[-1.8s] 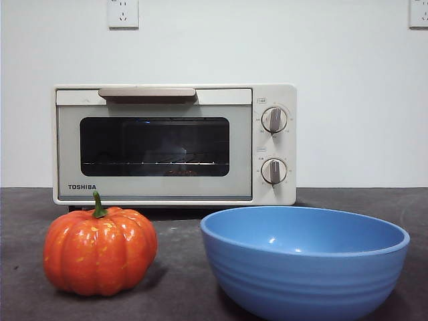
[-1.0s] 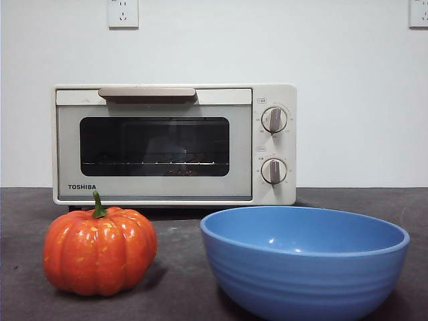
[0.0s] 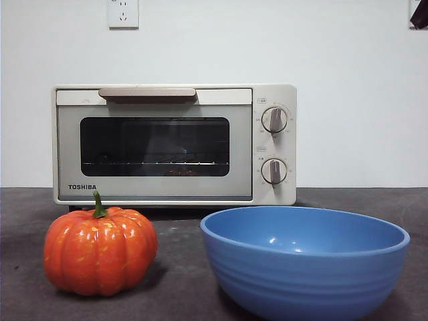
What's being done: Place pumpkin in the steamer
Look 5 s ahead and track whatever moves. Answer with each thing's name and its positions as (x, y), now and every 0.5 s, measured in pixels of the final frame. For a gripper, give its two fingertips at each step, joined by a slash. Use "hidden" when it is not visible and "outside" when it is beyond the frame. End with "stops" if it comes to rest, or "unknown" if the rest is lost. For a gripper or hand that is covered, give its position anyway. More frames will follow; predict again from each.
orange pumpkin: (100, 249) (100, 249) (100, 249) (100, 249) (101, 249) (105, 248) (107, 187) (182, 132) (278, 140) (293, 228) (292, 251)
right gripper: (411, 22)/(417, 27) (418, 38)/(423, 43) (303, 34)/(307, 38) (153, 98)/(198, 107) (60, 190)/(138, 186) (56, 265)/(137, 235) (56, 216)/(140, 194) (137, 154)/(218, 139) (238, 164)/(315, 142) (253, 258)/(325, 222) (241, 244)/(304, 220)

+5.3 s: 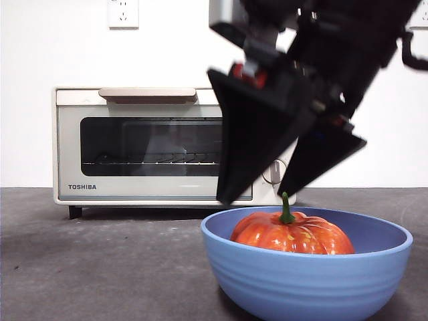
toaster oven door with window: (154, 144) (154, 144) (154, 144) (154, 144) (154, 144) (154, 144) (154, 144) (154, 144) (154, 144) (153, 144) (146, 147)
left gripper: outside outside outside outside outside (113, 30)/(116, 26) (141, 67)/(143, 64) (149, 84)/(152, 81) (153, 90)/(156, 88) (155, 90)/(158, 87) (151, 106)/(155, 103)
right gripper: (224, 204)/(282, 195) (285, 46)/(339, 78) (350, 29)/(395, 87) (348, 23)/(394, 83) stops

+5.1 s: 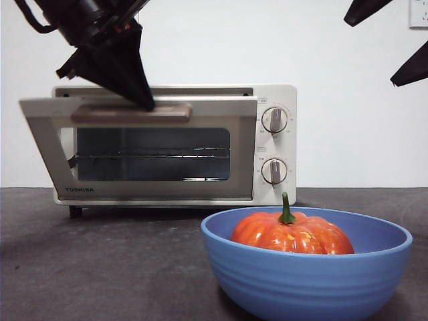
orange pumpkin: (292, 253) (292, 253) (292, 253) (292, 253) (292, 253) (292, 253) (292, 253) (291, 253) (256, 203) (190, 122) (167, 116)
blue bowl: (307, 264) (307, 264) (307, 264) (307, 264) (307, 264) (307, 264) (307, 264) (305, 264) (265, 214) (193, 131) (168, 123)
toaster oven door with window: (144, 148) (139, 161) (135, 196) (134, 215) stops
left gripper: (150, 110)/(154, 107) (120, 143)/(125, 139) (113, 144)/(120, 141) (98, 78)/(104, 75) outside outside outside outside outside outside outside
right gripper: (348, 23)/(394, 83) (348, 23)/(394, 83) (349, 23)/(394, 84) (348, 41)/(398, 96) (346, 65)/(402, 114) (345, 100)/(401, 141) (347, 193)/(389, 205) (348, 250)/(373, 246) (324, 203)/(339, 200) (259, 126)/(269, 127) (219, 121)/(223, 124)

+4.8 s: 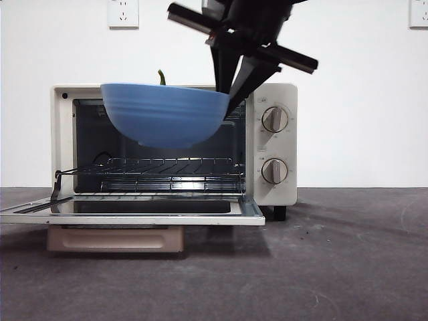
orange pumpkin: (163, 108) (171, 125) (185, 133) (185, 139) (185, 142) stops
blue bowl: (165, 116) (171, 131) (184, 139) (185, 145) (186, 148) stops
right gripper: (221, 112)/(225, 116) (216, 131)/(220, 133) (223, 139)/(228, 139) (220, 143)/(231, 147) (217, 135)/(233, 142) (218, 73)/(238, 79) outside outside outside outside outside

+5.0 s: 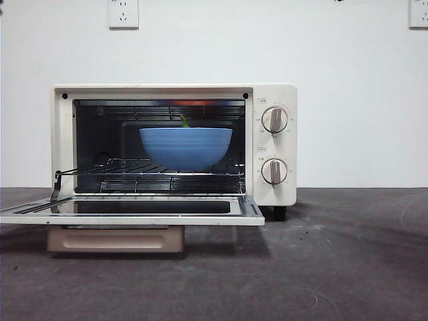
blue bowl: (186, 148) (186, 148) (187, 148) (189, 145) (191, 139) (192, 136) (193, 140) stops
toaster oven door with window: (134, 215) (134, 215) (134, 214) (135, 206) (138, 179) (147, 151) (153, 144) stops
left gripper: outside outside outside (16, 221)/(21, 216) (31, 199)/(36, 194) (49, 168)/(52, 164) (57, 152)/(60, 148) (61, 105)/(63, 101) (51, 58)/(53, 54) outside outside

